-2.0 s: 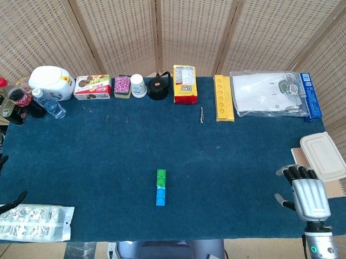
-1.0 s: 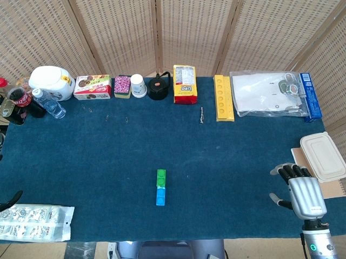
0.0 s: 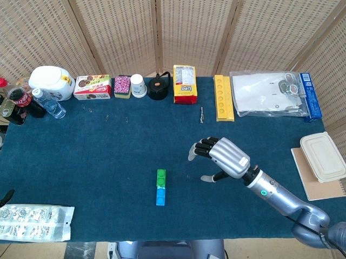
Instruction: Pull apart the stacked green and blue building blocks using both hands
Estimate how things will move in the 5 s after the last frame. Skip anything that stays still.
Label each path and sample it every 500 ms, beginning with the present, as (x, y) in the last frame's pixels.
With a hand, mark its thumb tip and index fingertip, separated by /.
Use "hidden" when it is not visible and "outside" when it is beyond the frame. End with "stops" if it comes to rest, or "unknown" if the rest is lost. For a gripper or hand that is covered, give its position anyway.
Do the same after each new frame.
green building block: (161, 178) (161, 178) (161, 178) (161, 178) (161, 178) (161, 178) hidden (166, 172) (183, 160) (195, 155) (192, 155)
long blue building block: (161, 190) (161, 190) (161, 190) (161, 190) (161, 190) (161, 190) (162, 191) (158, 182) (170, 164) (181, 153) (177, 152)
left robot hand: (14, 190)/(0, 155) (13, 191)/(0, 156) (13, 192)/(0, 157) (11, 194)/(0, 159) (7, 196)/(0, 161) (2, 199)/(0, 163) outside (14, 200)/(0, 163) (49, 193)/(45, 155) (90, 181)/(93, 145) (127, 171)/(129, 146)
right robot hand: (202, 178)/(190, 159) (190, 180)/(172, 166) (179, 184)/(157, 172) (172, 183)/(149, 176) (169, 183)/(147, 178) (168, 182)/(149, 178) (167, 181)/(156, 179) (168, 181)/(158, 171) (179, 169)/(179, 155) (189, 162)/(195, 148) (187, 161)/(192, 148)

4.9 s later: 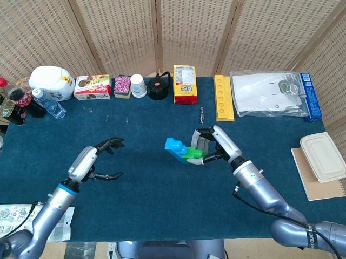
green building block: (193, 154) (187, 158) (183, 158) (181, 160) (183, 159) (184, 159) (186, 159) (193, 162) (201, 170) (205, 169) (209, 165)
long blue building block: (178, 152) (174, 153) (169, 153) (167, 155) (167, 154) (169, 151) (156, 146) (134, 143) (110, 149) (101, 154) (109, 156)
left robot hand: (122, 173)/(124, 145) (146, 163)/(148, 149) (160, 170)/(159, 154) (169, 169)/(174, 149) (172, 166)/(176, 149) (169, 163)/(175, 146) (155, 158)/(160, 140) (131, 154)/(136, 135) (104, 159)/(106, 143) (93, 161)/(94, 149) (101, 162)/(102, 150)
right robot hand: (188, 160)/(194, 147) (182, 162)/(188, 148) (178, 163)/(184, 148) (176, 165)/(182, 151) (177, 164)/(183, 150) (179, 163)/(184, 149) (181, 163)/(187, 149) (188, 168)/(193, 155) (198, 178)/(197, 164) (208, 180)/(196, 162) (213, 175)/(199, 150)

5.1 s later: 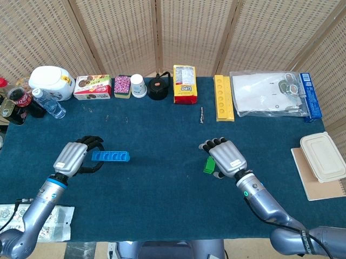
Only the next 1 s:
long blue building block: (110, 156) (114, 162) (108, 164)
left robot hand: (102, 162)/(103, 151) (109, 169)/(109, 155) (106, 170)/(109, 144)
right robot hand: (214, 174)/(200, 147) (217, 169)/(205, 141) (223, 165)/(214, 138)

